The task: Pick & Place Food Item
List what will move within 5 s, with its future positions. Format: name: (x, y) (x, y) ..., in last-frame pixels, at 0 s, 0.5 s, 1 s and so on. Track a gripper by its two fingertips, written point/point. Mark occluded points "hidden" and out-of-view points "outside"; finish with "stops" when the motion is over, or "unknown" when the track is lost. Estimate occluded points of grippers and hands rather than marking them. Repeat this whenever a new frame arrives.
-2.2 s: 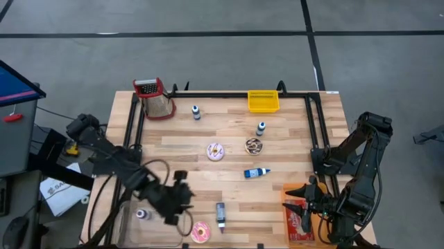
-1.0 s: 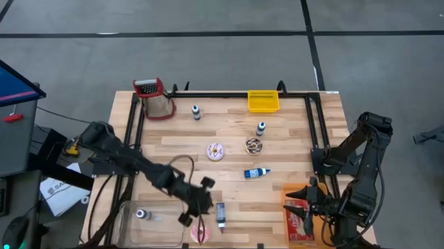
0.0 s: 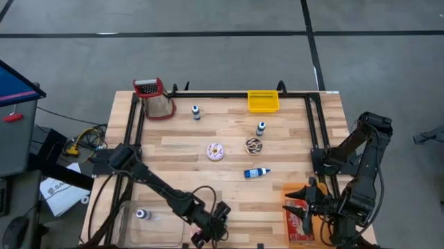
dark blue squeeze bottle: hidden hidden (218, 214) hidden hidden (220, 194) (219, 189) stops
robot's left gripper: (226, 228)/(219, 237) (226, 228)/(217, 236) (227, 225)/(221, 231) (228, 214)/(227, 216) (234, 208)/(233, 209) (227, 195)/(226, 197) (223, 188)/(223, 189) (225, 185)/(225, 186) (224, 185)/(224, 187) (225, 178)/(225, 188) (219, 178)/(217, 189)

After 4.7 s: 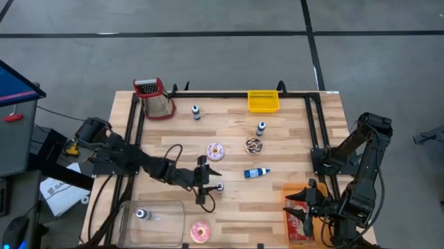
dark blue squeeze bottle: (219, 187) (219, 187) hidden hidden hidden hidden hidden (167, 203) (161, 208) (153, 216) (147, 225)
robot's left gripper: (222, 175)/(221, 187) (220, 177)/(218, 190) (223, 179)/(219, 192) (223, 180)/(220, 191) (223, 182)/(221, 191) (220, 184)/(219, 189) (200, 177)/(200, 183) (172, 192)/(172, 198) (163, 199)/(163, 204) (154, 212)/(155, 218) (148, 224)/(149, 230)

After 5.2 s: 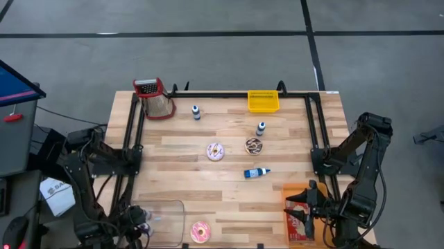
robot's left gripper: (145, 224)/(146, 230) (140, 225)/(142, 231) (138, 226)/(139, 231) (140, 223)/(142, 228) (139, 222)/(141, 228) (135, 226)/(137, 230) (142, 220)/(143, 225) (161, 204)/(162, 210) (215, 171)/(214, 177) (224, 176)/(222, 180) (250, 174)/(248, 182)

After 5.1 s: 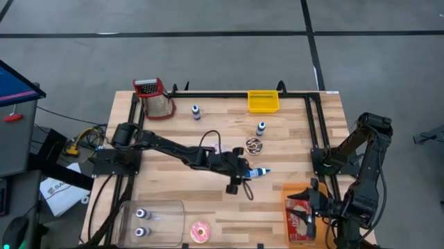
bright blue squeeze bottle: (256, 173) (256, 173) (256, 173) (256, 173) (256, 173) (250, 169) (244, 176) (241, 181) (242, 182) (237, 182) (229, 179)
robot's left gripper: (252, 172)/(251, 181) (246, 160)/(245, 168) (214, 165)/(211, 173) (190, 169)/(188, 176) (191, 169)/(189, 176) (191, 169)/(189, 176) (194, 170)/(192, 176) (211, 166)/(210, 173) (211, 169)/(209, 176) (210, 169)/(209, 176) (206, 168)/(205, 174)
robot's right gripper: (286, 209)/(287, 197) (282, 200)/(285, 189) (270, 180)/(272, 170) (271, 174)/(271, 165) (270, 175)/(269, 168) (262, 172)/(261, 169) (258, 177)/(258, 175) (257, 180)/(257, 178) (259, 180)/(258, 178) (251, 180)/(250, 178) (242, 176)/(241, 173)

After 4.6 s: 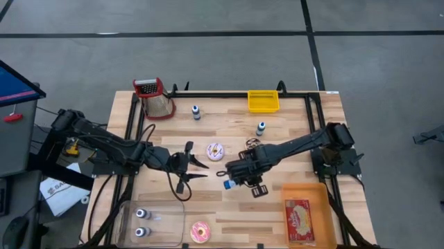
bright blue squeeze bottle: (235, 182) (228, 178) (227, 177) (228, 178) (233, 181) (236, 182) (237, 181) stops
robot's right gripper: (249, 179)/(248, 176) (240, 175)/(239, 173) (240, 174)/(239, 172) (239, 174)/(238, 172) (238, 175)/(237, 172) (244, 181)/(243, 176) (251, 178)/(249, 173) (252, 178)/(251, 173) (256, 180)/(255, 175) (257, 181)/(256, 176) (255, 184)/(254, 179)

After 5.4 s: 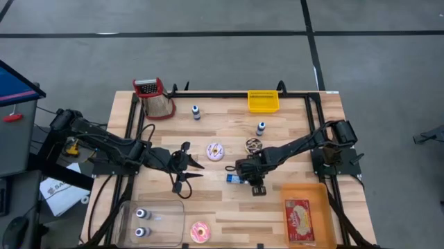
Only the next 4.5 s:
bright blue squeeze bottle: (239, 179) (237, 179) (229, 175) (225, 174) (225, 174) (230, 172) (236, 170) stops
robot's left gripper: (204, 168)/(203, 175) (204, 168)/(203, 175) (204, 169)/(203, 175) (217, 170)/(217, 173) (220, 171)/(220, 172) (220, 170)/(220, 172) (217, 168)/(217, 173) (233, 163)/(233, 168) (241, 155)/(241, 163) (247, 156)/(248, 165)
robot's right gripper: (252, 183)/(251, 179) (253, 180)/(253, 179) (244, 173)/(244, 172) (242, 171)/(242, 171) (239, 171)/(239, 170) (235, 172)/(235, 172) (248, 175)/(247, 174) (251, 168)/(251, 164) (261, 178)/(262, 169) (267, 180)/(268, 169)

